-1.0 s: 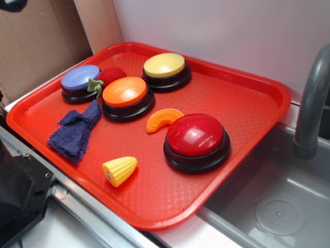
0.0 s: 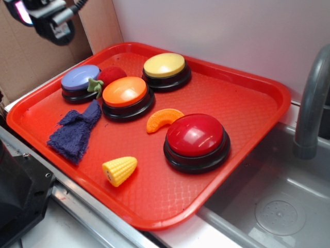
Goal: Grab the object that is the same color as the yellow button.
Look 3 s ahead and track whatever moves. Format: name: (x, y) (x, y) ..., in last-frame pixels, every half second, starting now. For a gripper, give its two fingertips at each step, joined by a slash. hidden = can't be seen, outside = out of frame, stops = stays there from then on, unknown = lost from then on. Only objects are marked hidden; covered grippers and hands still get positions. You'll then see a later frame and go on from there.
yellow toy corn: (120, 171) (120, 171) (120, 171) (120, 171) (120, 171) (115, 171) (101, 137)
robot's right gripper: (40, 24)/(66, 36) (70, 69)/(98, 83) (99, 107)/(125, 125) (115, 137)/(139, 158) (118, 160)/(141, 183) (122, 168)/(139, 183) (106, 135)/(125, 148)

